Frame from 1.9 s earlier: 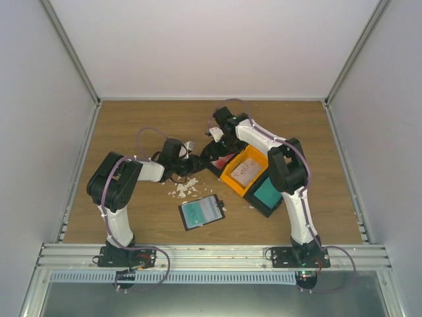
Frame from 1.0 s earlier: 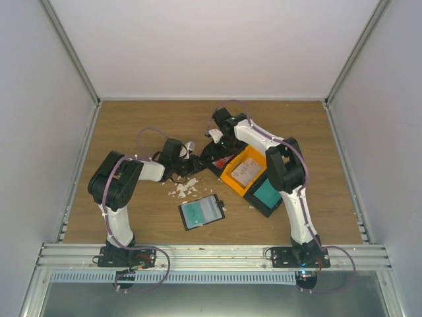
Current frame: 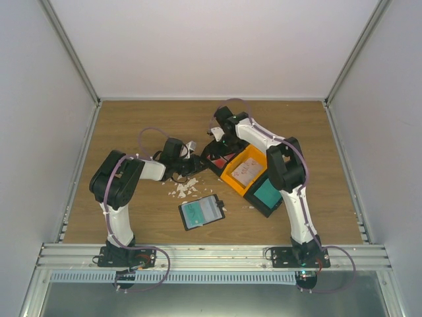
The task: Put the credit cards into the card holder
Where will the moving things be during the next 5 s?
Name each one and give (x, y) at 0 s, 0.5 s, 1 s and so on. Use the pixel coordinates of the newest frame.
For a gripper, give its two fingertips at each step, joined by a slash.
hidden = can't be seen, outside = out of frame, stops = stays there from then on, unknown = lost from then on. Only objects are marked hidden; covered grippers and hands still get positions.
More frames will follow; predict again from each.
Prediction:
red and white credit card: (223, 158) (223, 158) (223, 158) (223, 158) (223, 158) (223, 158) (223, 158) (224, 157) (225, 155) (213, 170) (206, 181)
robot's left gripper: (206, 168)/(210, 166) (206, 168)/(210, 166) (206, 167)/(210, 165) (202, 167)/(205, 165) (199, 168)/(203, 166) (199, 168)/(203, 166) (199, 168)/(203, 166) (199, 168)/(202, 166) (197, 169)/(201, 167) (191, 168)/(200, 167) (198, 184)/(201, 184)
robot's right gripper: (211, 160)/(220, 156) (210, 159)/(217, 156) (207, 164)/(215, 162) (206, 167)/(214, 163) (206, 167)/(213, 163) (207, 165)/(212, 162) (208, 165)/(213, 162) (209, 162)/(212, 161) (217, 150)/(217, 150) (215, 165)/(215, 165) (207, 181)/(207, 180)

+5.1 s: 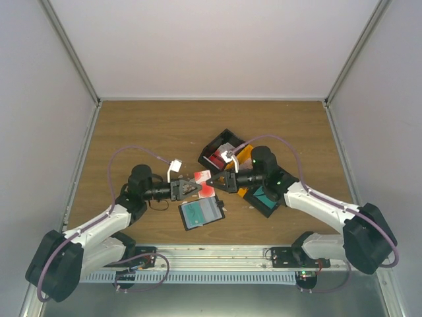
red and white credit card: (204, 184) (200, 195) (193, 207) (194, 211) (195, 210) (197, 210) (199, 211) (202, 212) (205, 211) (208, 210) (210, 208)
robot's left gripper: (200, 187)/(201, 187) (197, 191)/(198, 191) (190, 206)/(190, 206) (190, 215)/(191, 215) (193, 212)/(193, 211) (194, 213)/(194, 213) (196, 214)/(196, 214) (198, 215)/(198, 214) (202, 214)/(202, 213) (204, 212)/(205, 212) (208, 212)/(209, 211)
robot's right gripper: (207, 183)/(207, 183) (208, 184)/(214, 181) (215, 210)/(228, 205) (217, 213)/(226, 209) (217, 213)/(225, 210) (217, 212)/(225, 210) (216, 212)/(224, 210) (219, 213)/(228, 210) stops

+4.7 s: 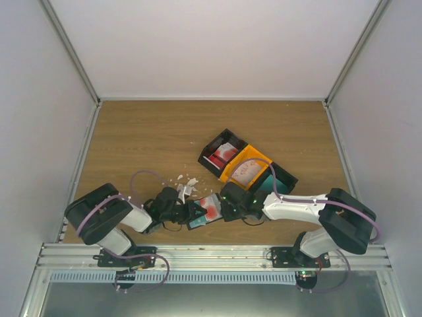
black folding card holder: (204, 211) (206, 211) (206, 211) (205, 211) (204, 211) (202, 212) (202, 210) (205, 207) (204, 205) (197, 206) (195, 206)
robot's left gripper: (206, 212)/(207, 211) (209, 212)/(211, 211) (213, 211)/(214, 210) (209, 214)/(214, 212) (200, 214)/(209, 211) (183, 213)/(194, 210) (182, 214)/(193, 210) (189, 212)/(198, 209) (198, 206)/(204, 205) (179, 210)/(185, 208) (171, 212)/(180, 209)
robot's right gripper: (221, 212)/(228, 210) (220, 212)/(227, 210) (219, 212)/(227, 210) (220, 207)/(231, 205) (221, 203)/(231, 201) (219, 206)/(224, 205) (221, 204)/(222, 204) (214, 194)/(214, 194) (203, 198)/(203, 198) (192, 202)/(192, 201) (184, 203)/(185, 203)

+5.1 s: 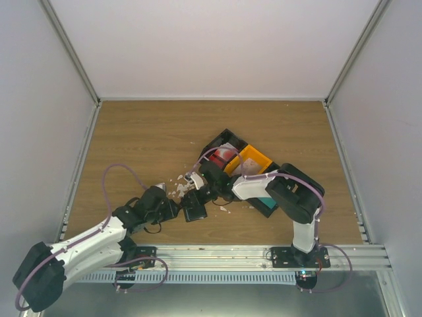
black folding card holder: (194, 206) (195, 205) (195, 205) (195, 205) (193, 205) (192, 204) (194, 203) (209, 193) (231, 203) (212, 207) (211, 207)
robot's left gripper: (171, 210)/(179, 207) (172, 204)/(181, 202) (179, 199)/(191, 198) (181, 202)/(189, 201) (184, 200)/(187, 200) (185, 200)/(187, 199) (182, 200)/(187, 198) (177, 181)/(189, 179) (172, 167)/(186, 165) (164, 156)/(179, 154) (168, 170)/(182, 167)
robot's right gripper: (181, 204)/(184, 203) (179, 199)/(186, 196) (197, 199)/(206, 196) (197, 205)/(205, 202) (194, 203)/(202, 201) (193, 201)/(198, 201) (195, 200)/(196, 200) (210, 190)/(212, 190) (226, 197)/(229, 196) (189, 211)/(199, 206) (208, 199)/(219, 197)

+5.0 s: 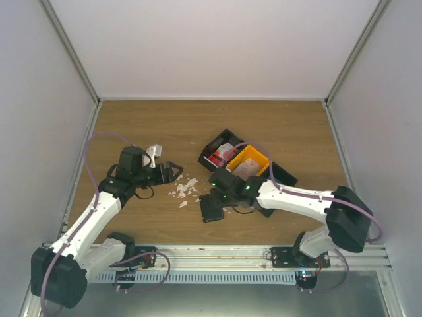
black folding card holder: (211, 207) (210, 207) (203, 209) (203, 208) (204, 208) (207, 206) stops
robot's left gripper: (168, 172)/(182, 169) (182, 207)/(194, 203) (191, 212)/(199, 209) (193, 208)/(198, 207) (194, 208)/(198, 207) (193, 207)/(199, 207) (190, 208)/(198, 207) stops
robot's right gripper: (210, 199)/(222, 197) (215, 206)/(221, 205) (208, 206)/(210, 205) (217, 198)/(225, 196) (214, 210)/(222, 206) (223, 200)/(232, 197) (213, 194)/(225, 191) (212, 198)/(222, 194) (219, 199)/(225, 197) (220, 197)/(223, 197) (218, 197)/(221, 197)

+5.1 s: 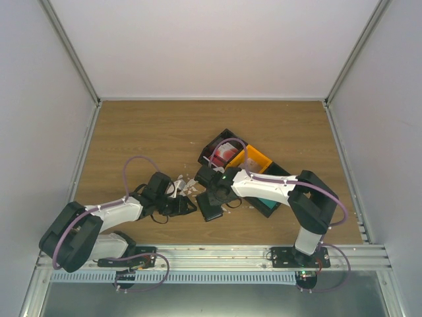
robot's left gripper: (188, 210)/(196, 209) (188, 210)/(196, 209) (190, 209)/(198, 207) (194, 207)/(200, 205) (195, 205)/(202, 204) (196, 206)/(202, 204) (197, 204)/(202, 203) stops
robot's right gripper: (218, 197)/(221, 197) (218, 196)/(219, 196) (216, 197)/(216, 197) (211, 195)/(212, 195) (210, 198)/(210, 198) (209, 199)/(210, 199) (209, 201)/(209, 201) (207, 202)/(207, 202) (205, 204)/(205, 204) (206, 206)/(207, 206) (206, 207)/(208, 206)

